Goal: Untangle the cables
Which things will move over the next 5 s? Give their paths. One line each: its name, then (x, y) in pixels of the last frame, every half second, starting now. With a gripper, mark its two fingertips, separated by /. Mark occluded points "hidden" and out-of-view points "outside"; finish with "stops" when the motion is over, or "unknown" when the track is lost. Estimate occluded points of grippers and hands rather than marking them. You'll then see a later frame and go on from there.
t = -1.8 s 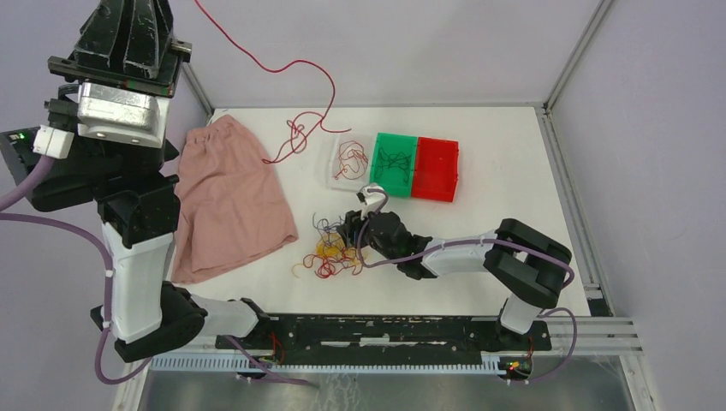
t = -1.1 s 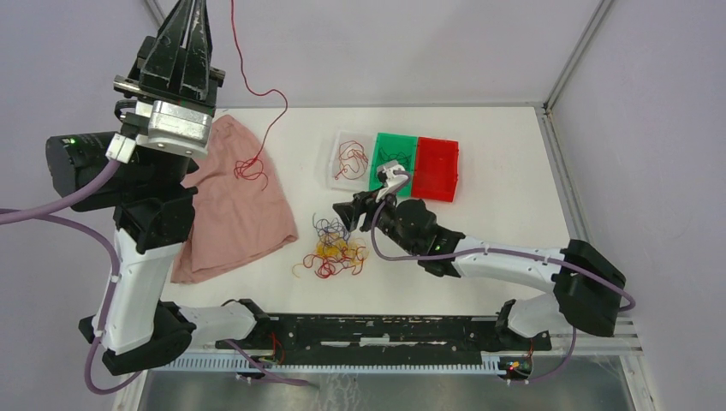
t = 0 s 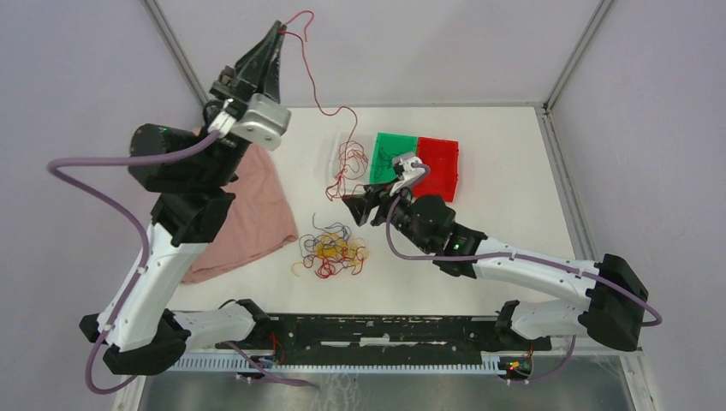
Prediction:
red cable: (343, 148) (352, 154) (352, 158) (352, 159) stops
robot's left gripper: (284, 22)/(284, 22) (317, 49)/(317, 49) (324, 53)/(324, 53) (329, 59)/(329, 59) (332, 96)/(332, 96) (336, 112)/(336, 112) (348, 145)/(348, 145) (347, 156)/(350, 158) (337, 131)/(356, 148) (298, 158)/(314, 179) (299, 172)/(311, 193)
robot's right gripper: (344, 194)/(364, 185) (385, 191)/(408, 188) (396, 192)/(420, 191) (400, 191)/(423, 191) (406, 190)/(429, 191) (411, 192)/(433, 193) (416, 190)/(438, 192) (421, 193)/(443, 195) (408, 203)/(430, 203) (349, 245)/(363, 237) (343, 273)/(353, 261)

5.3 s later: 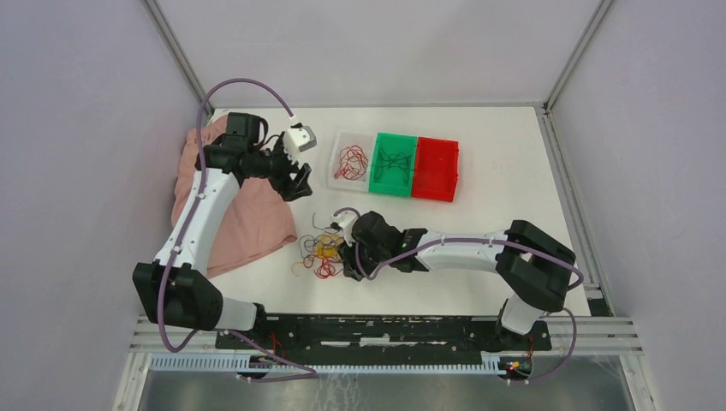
red cable: (330, 263) (334, 255) (332, 242) (330, 239) (330, 222) (327, 205) (333, 185) (337, 180) (339, 179) stops
robot's left gripper: (299, 171)/(311, 192) (304, 178)/(313, 201) (323, 207)/(326, 235) (340, 220)/(340, 241) (340, 219)/(340, 219) (342, 187)/(342, 187) (348, 175)/(348, 175) (352, 172)/(352, 172) (349, 160)/(349, 160) (352, 161)/(352, 161) (352, 166)/(352, 166)
robot's right gripper: (344, 273)/(351, 265) (343, 260)/(343, 260) (339, 230)/(339, 230) (334, 227)/(334, 227) (338, 216)/(349, 203) (350, 218)/(367, 204) (324, 211)/(339, 199) (332, 203)/(342, 198) (339, 213)/(353, 206) (355, 202)/(368, 187) (335, 184)/(351, 169)

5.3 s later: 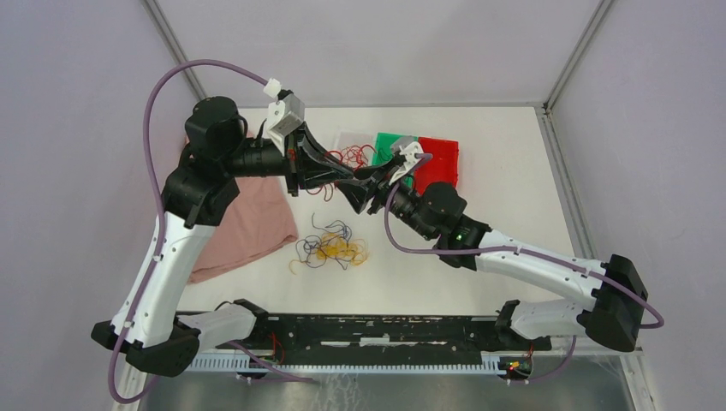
red cable: (337, 171) (341, 191) (342, 169) (350, 151) (354, 150) (354, 158) stops
robot's left gripper: (353, 174)/(353, 174) (354, 174)/(354, 174) (357, 146)/(357, 146) (363, 126)/(363, 126) (363, 127)/(363, 127) (354, 134)/(365, 143) (348, 132)/(355, 137) (355, 147)/(360, 151) (324, 133)/(338, 152) (305, 238)/(307, 254) (314, 235)/(314, 252)
robot's right gripper: (336, 180)/(350, 169) (341, 176)/(355, 166) (362, 181)/(380, 173) (396, 188)/(416, 184) (423, 186)/(444, 184) (422, 190)/(442, 188) (419, 193)/(439, 190) (411, 199)/(430, 196) (389, 208)/(409, 201) (382, 210)/(401, 204) (381, 209)/(399, 203)

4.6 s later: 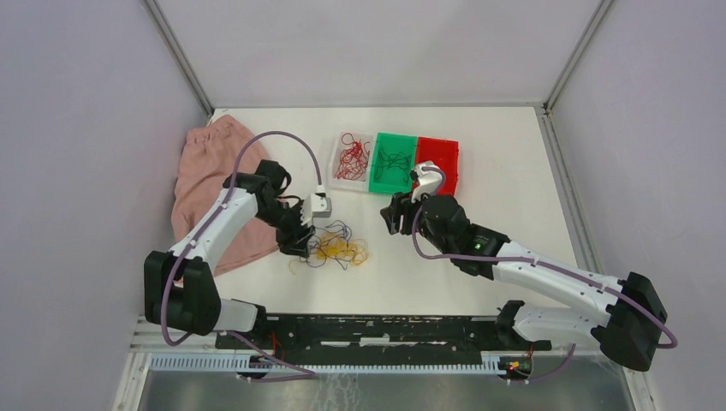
dark purple cable: (315, 248) (315, 248) (315, 248) (315, 247) (315, 245) (315, 244) (315, 243) (315, 241) (332, 220) (354, 192) (357, 208)
robot's left gripper: (308, 240)/(309, 256) (314, 235)/(314, 251) (316, 225)/(314, 243) (312, 234)/(310, 246) (314, 232)/(314, 236) (313, 231)/(311, 240) (311, 222)/(307, 234) (310, 231)/(309, 232) (318, 202)/(318, 202) (338, 173)/(338, 173) (350, 189)/(350, 189)
robot's right gripper: (381, 210)/(400, 204) (381, 209)/(399, 203) (381, 209)/(399, 203) (383, 208)/(400, 202) (383, 207)/(399, 203) (385, 206)/(400, 202) (385, 207)/(400, 203) (386, 208)/(401, 204) (383, 207)/(400, 203) (366, 205)/(387, 197) (360, 203)/(380, 193)

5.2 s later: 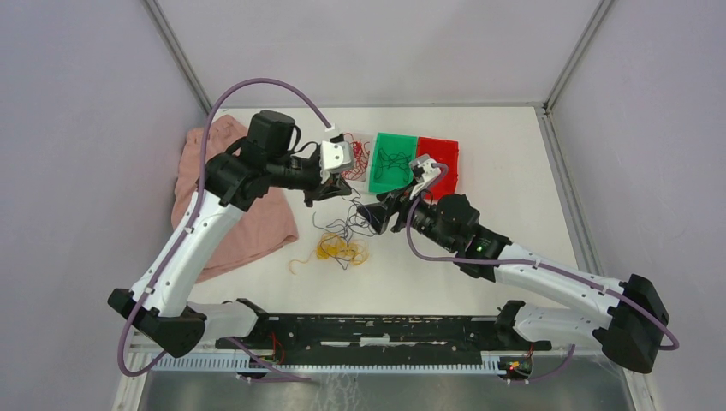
dark purple cable: (357, 217) (362, 208) (366, 199) (374, 187) (391, 166) (396, 158) (395, 158) (393, 164) stops
robot's left gripper: (351, 191)/(351, 191) (356, 194)/(356, 194) (361, 182)/(361, 182) (360, 153)/(360, 153) (387, 138)/(387, 138) (400, 135)/(400, 135) (389, 125)/(389, 125) (393, 130)/(394, 130) (382, 141)/(391, 159) (330, 186)/(331, 207) (320, 223)/(316, 240)
robot's right gripper: (358, 207)/(375, 196) (340, 209)/(356, 198) (349, 211)/(365, 204) (374, 219)/(390, 216) (425, 191)/(445, 195) (450, 194)/(472, 200) (450, 196)/(472, 202) (448, 197)/(470, 203) (445, 198)/(468, 203) (426, 201)/(449, 204) (422, 199)/(442, 201)

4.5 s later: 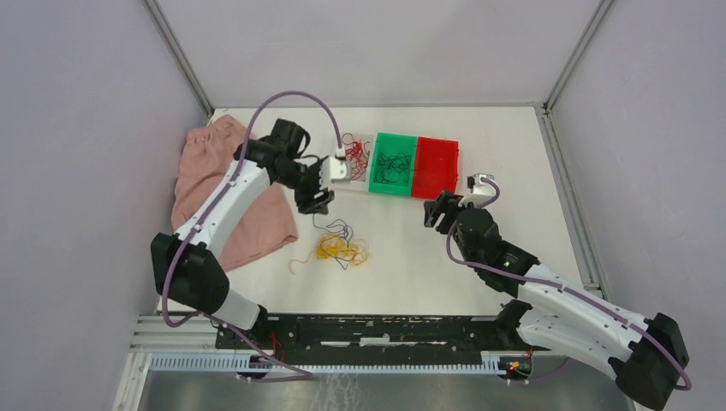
dark purple cable: (337, 240) (339, 240) (340, 241) (340, 237) (346, 226) (357, 208) (358, 193) (359, 188) (362, 186) (369, 188) (365, 193)
robot's left gripper: (328, 192)/(328, 213) (320, 223)/(316, 239) (324, 219)/(321, 233) (321, 229)/(321, 230) (328, 182)/(328, 182) (350, 154)/(350, 154) (355, 114)/(355, 114) (352, 101)/(352, 101) (350, 102)/(350, 102) (353, 163)/(353, 163) (361, 193)/(362, 200)
robot's right gripper: (426, 202)/(448, 204) (422, 199)/(442, 201) (421, 200)/(441, 201) (420, 199)/(440, 201) (411, 196)/(433, 197) (378, 200)/(400, 191) (361, 208)/(382, 196) (350, 217)/(361, 211) (356, 200)/(356, 200) (379, 153)/(379, 153) (361, 154)/(361, 154)

